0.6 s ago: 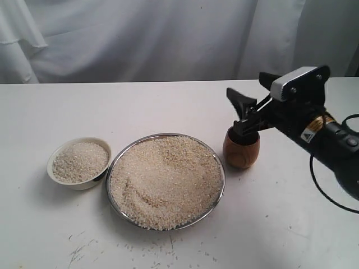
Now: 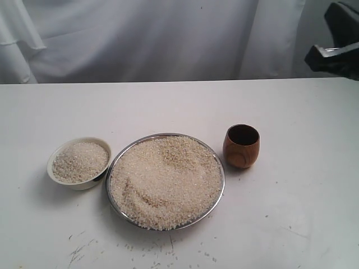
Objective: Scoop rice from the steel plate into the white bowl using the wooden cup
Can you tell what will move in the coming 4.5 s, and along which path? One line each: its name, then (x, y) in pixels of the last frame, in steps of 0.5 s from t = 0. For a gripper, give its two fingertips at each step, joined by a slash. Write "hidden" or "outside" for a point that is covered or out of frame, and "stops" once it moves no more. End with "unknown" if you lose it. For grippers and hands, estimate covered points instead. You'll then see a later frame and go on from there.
robot's right gripper: (336, 8)/(336, 8) outside outside outside outside outside outside stops

